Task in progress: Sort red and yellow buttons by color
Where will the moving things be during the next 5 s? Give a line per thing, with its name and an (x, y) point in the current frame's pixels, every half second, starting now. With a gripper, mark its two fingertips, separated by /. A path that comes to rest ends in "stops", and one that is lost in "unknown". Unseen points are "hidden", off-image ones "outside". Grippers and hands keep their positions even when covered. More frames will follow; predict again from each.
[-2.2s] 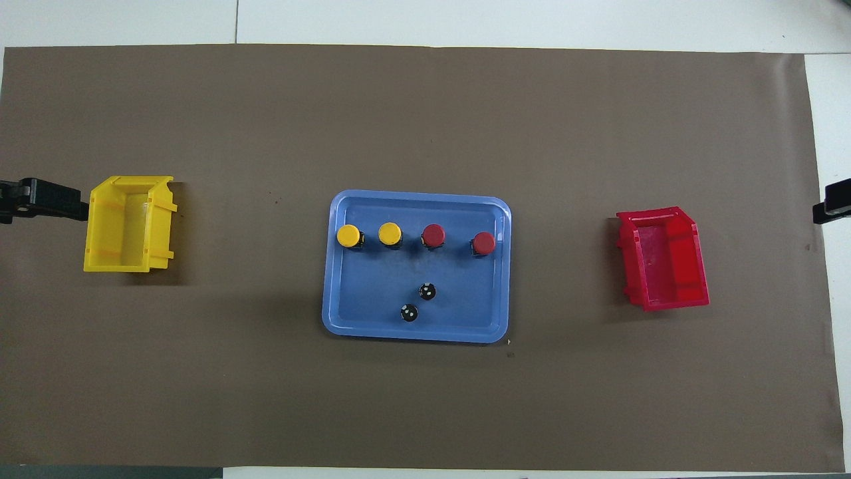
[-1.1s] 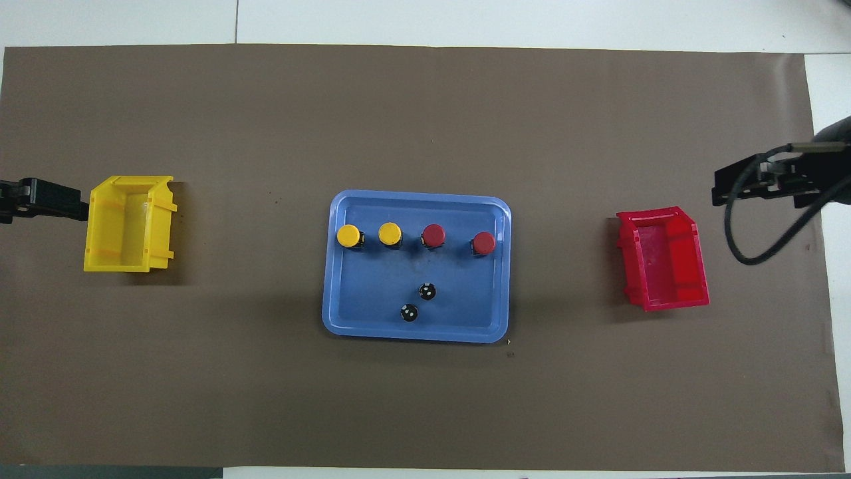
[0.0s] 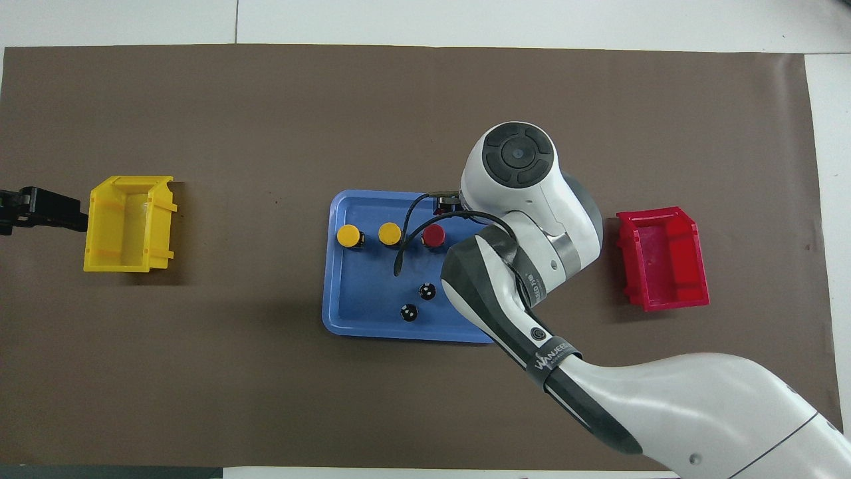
red push button: hidden (483, 243) hidden hidden hidden hidden hidden hidden hidden hidden (664, 275)
robot's left gripper: (79, 222)/(8, 226) (93, 222)/(21, 224) (108, 220)/(37, 220) (187, 197)/(123, 203) (329, 207)/(280, 213) (350, 217)/(306, 223) (357, 227)/(314, 232) (357, 227)/(319, 231) (360, 228)/(323, 232) (361, 230)/(325, 234) (357, 233)/(336, 235)
robot's right gripper: (501, 211)/(453, 211) (503, 230)/(460, 230) (500, 238)/(468, 239) (493, 243)/(473, 244) (569, 213)/(545, 213) (695, 240)/(672, 242) (693, 260)/(671, 262) (681, 268)/(661, 270) (674, 275)/(654, 277) (680, 273)/(649, 275) (702, 249)/(664, 252)

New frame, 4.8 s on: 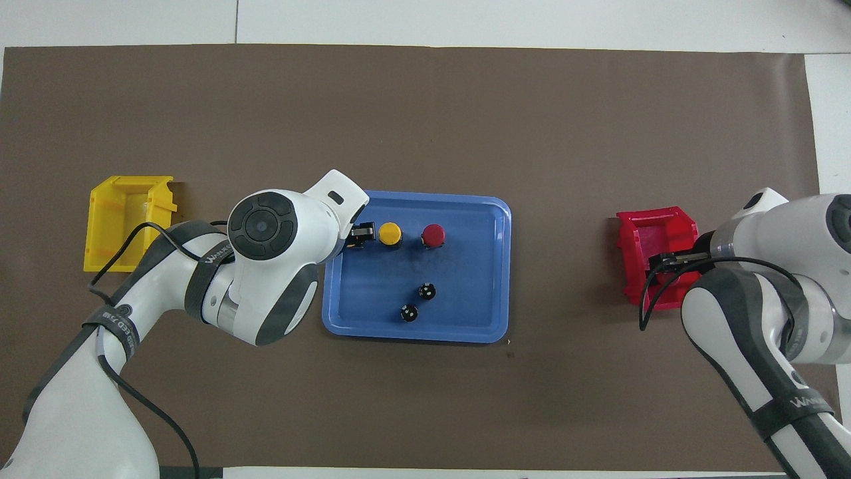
yellow push button: (350, 237) hidden (229, 221) (81, 217) (98, 223) (113, 233) (122, 241) (122, 241) (122, 241) hidden hidden
robot's left gripper: (361, 232)/(327, 235) (358, 230)/(337, 233) (248, 212)/(224, 217) (88, 207)/(65, 216) (94, 209)/(72, 215) (117, 222)/(96, 227) (131, 233)/(105, 239) (84, 221)/(37, 228) (98, 205)/(31, 205) (183, 183)/(118, 191) (367, 195)/(314, 206)
robot's right gripper: (688, 264)/(654, 267) (721, 229)/(676, 232) (635, 184)/(574, 181) (473, 212)/(418, 205) (458, 224)/(414, 223) (455, 230)/(418, 229) (454, 233)/(420, 233) (447, 231)/(426, 231) (568, 191)/(543, 192) (685, 196)/(660, 198) (687, 219)/(664, 220)

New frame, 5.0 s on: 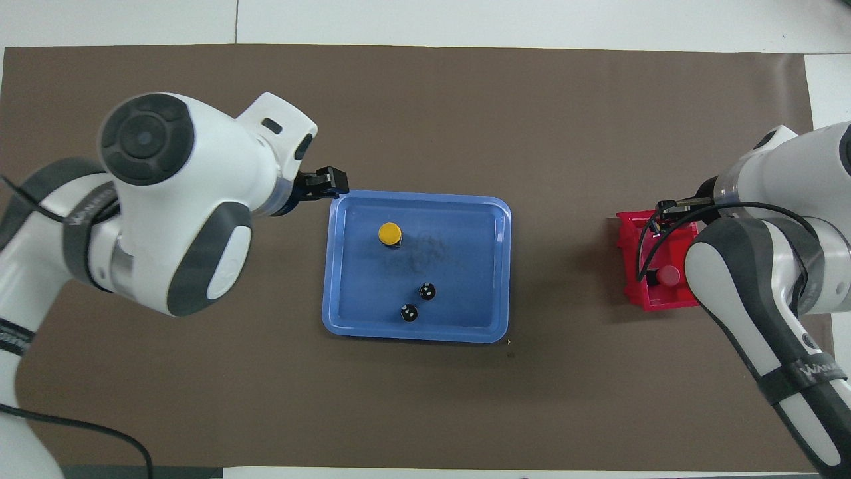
yellow push button: (390, 234) hidden hidden (343, 211) (166, 165) (100, 172) (116, 189) (125, 200) stops
robot's left gripper: (360, 193)/(306, 204) (414, 225)/(366, 234) (396, 227)/(376, 231) (355, 197)/(331, 204) (178, 154)/(153, 160) (101, 162)/(77, 169) (117, 179)/(95, 185) (127, 190)/(105, 196) (130, 195)/(109, 200) (136, 189)/(99, 198) (105, 174)/(45, 178)
robot's right gripper: (687, 218)/(664, 219) (678, 230)/(656, 231) (675, 235)/(653, 236) (686, 235)/(649, 236) (730, 217)/(682, 220) (831, 207)/(755, 209) outside/(816, 208) outside/(826, 206) stops

